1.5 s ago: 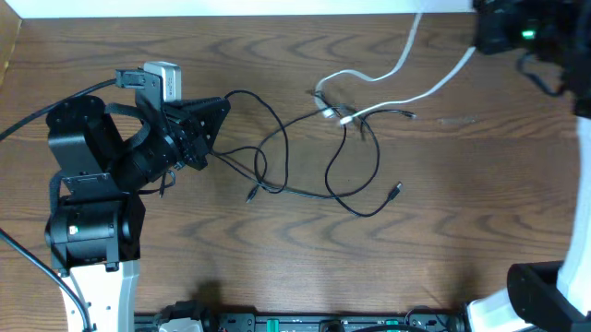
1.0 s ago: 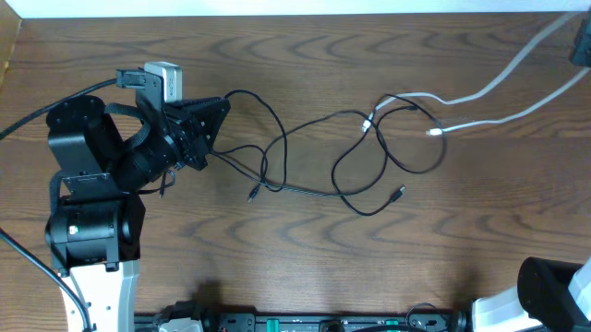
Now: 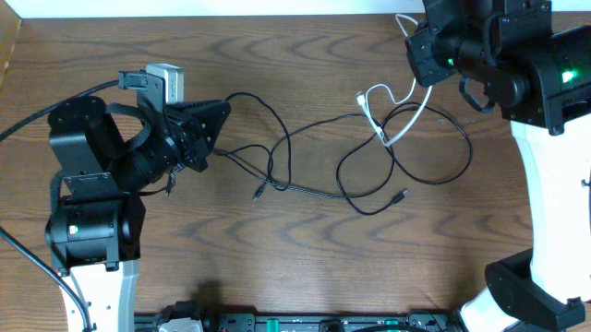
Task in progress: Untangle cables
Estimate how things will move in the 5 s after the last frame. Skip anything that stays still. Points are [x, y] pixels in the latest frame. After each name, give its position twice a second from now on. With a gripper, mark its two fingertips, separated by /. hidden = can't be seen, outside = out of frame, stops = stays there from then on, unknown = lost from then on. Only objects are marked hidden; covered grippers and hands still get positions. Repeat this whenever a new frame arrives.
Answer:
white cable: [404, 85] [454, 112] [505, 139] [536, 142] [536, 111] [481, 90] [426, 70] [418, 78] [480, 130] [543, 183] [581, 207]
long black cable: [282, 156] [296, 158] [310, 160] [322, 166] [330, 178] [324, 180] [319, 182] [316, 184] stops
short black cable: [404, 160] [421, 163] [438, 166] [450, 171] [454, 180] stops
robot's right gripper: [417, 35]/[417, 35] [562, 64]/[562, 64] outside outside outside [409, 48]/[409, 48] [366, 19]/[366, 19] outside [508, 4]/[508, 4] outside outside

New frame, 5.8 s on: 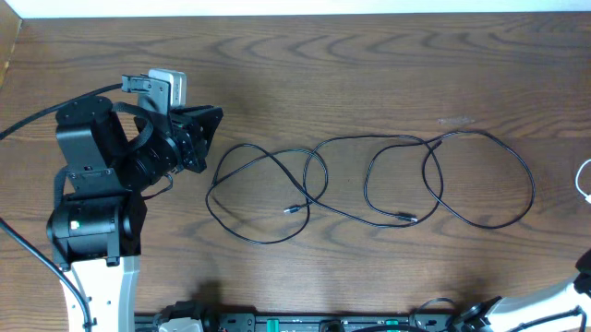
white cable: [584, 181] hidden hidden [589, 213] [589, 213] [589, 213] [589, 213] hidden [589, 213] stops
robot's left gripper: [215, 108]/[220, 110] [215, 106]/[220, 107] [214, 102]/[219, 104] [214, 101]/[219, 103] [213, 101]/[222, 104] [209, 100]/[227, 106] [208, 101]/[227, 108] [207, 104]/[226, 112] [208, 113]/[228, 122] [204, 118]/[225, 126] [206, 123]/[226, 131]
robot's right gripper: outside outside outside outside outside outside outside [512, 151]/[535, 166] [413, 155]/[441, 159] [389, 155]/[423, 155] [403, 149]/[440, 144]

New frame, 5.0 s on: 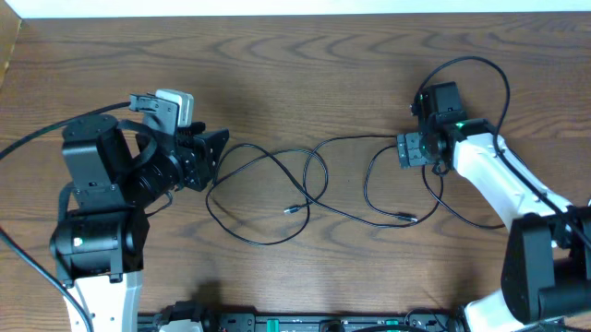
short black cable: [452, 180] [452, 180] [452, 180] [452, 180] [444, 174] [430, 176] [426, 179] [426, 179] [426, 179] [425, 179] [423, 183]
robot's left gripper: [206, 124]/[227, 132] [210, 131]/[230, 138] stops
robot's right gripper: [404, 151]/[441, 146] [406, 160]/[445, 155] [411, 161]/[449, 157] [417, 162]/[437, 160] [415, 161]/[415, 161] [415, 118]/[415, 118] [412, 141]/[419, 141] [404, 184]/[420, 185] [403, 205]/[424, 206] [398, 210]/[418, 209] [404, 210]/[404, 210]

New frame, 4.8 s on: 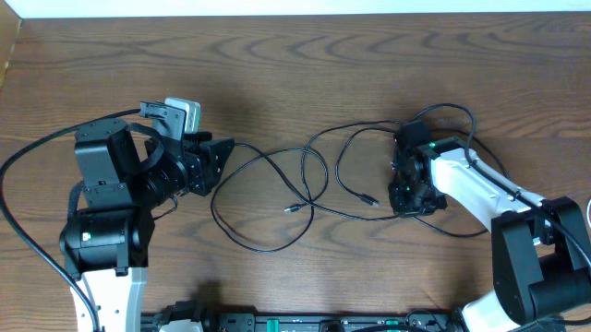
long black cable: [310, 182] [311, 182] [312, 182] [312, 182] [312, 182] [312, 182] [310, 182] [309, 182] [303, 186] [292, 190] [280, 199]
short black cable: [425, 180] [421, 188] [416, 181] [416, 181] [416, 181] [416, 181] [414, 181] [411, 180] [401, 179] [392, 182] [382, 187]
robot's right gripper: [401, 213]/[409, 212] [400, 195]/[400, 195] [413, 138]/[413, 138] [409, 139]/[441, 140] [405, 145]/[437, 147] [401, 145]/[431, 147] [393, 139]/[413, 142] [386, 135]/[411, 138] [368, 133]/[381, 134] [365, 139]/[365, 139] [338, 142]/[338, 142]

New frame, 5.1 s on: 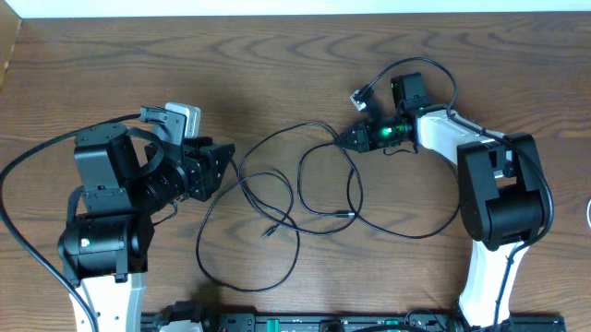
long black cable: [278, 201] [281, 198] [290, 191] stops
robot's right gripper: [336, 141]/[336, 141] [343, 135]/[343, 135] [399, 131]/[399, 131] [413, 136]/[413, 136] [408, 139]/[422, 137] [410, 143]/[428, 140] [408, 144]/[418, 142] [399, 134]/[426, 132] [392, 139]/[422, 136] [394, 143]/[417, 139] [407, 146]/[414, 144]

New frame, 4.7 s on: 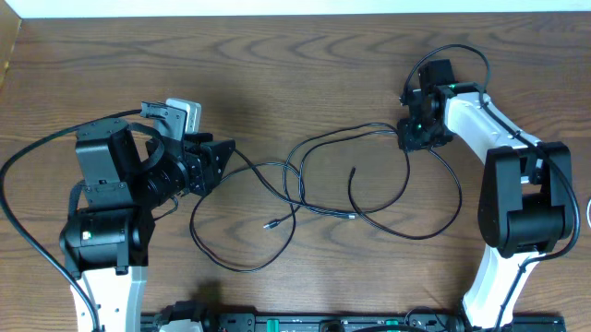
long black cable: [293, 191] [291, 192] [291, 185] [317, 165] [396, 125] [388, 123] [358, 135] [345, 169] [333, 203] [331, 210] [331, 210]
short black cable: [383, 184] [369, 187] [360, 175] [384, 145] [461, 97] [432, 108] [382, 135] [364, 170] [345, 205] [342, 212] [342, 212]
robot's right gripper: [401, 145]/[418, 142] [399, 146]/[399, 146] [377, 138]/[377, 138] [416, 97]/[416, 97] [512, 47]/[512, 47] [447, 57]/[447, 57] [349, 88]/[356, 84] [354, 112]/[403, 97] [374, 147]/[423, 141] [359, 178]/[404, 177] [366, 191]/[393, 193]

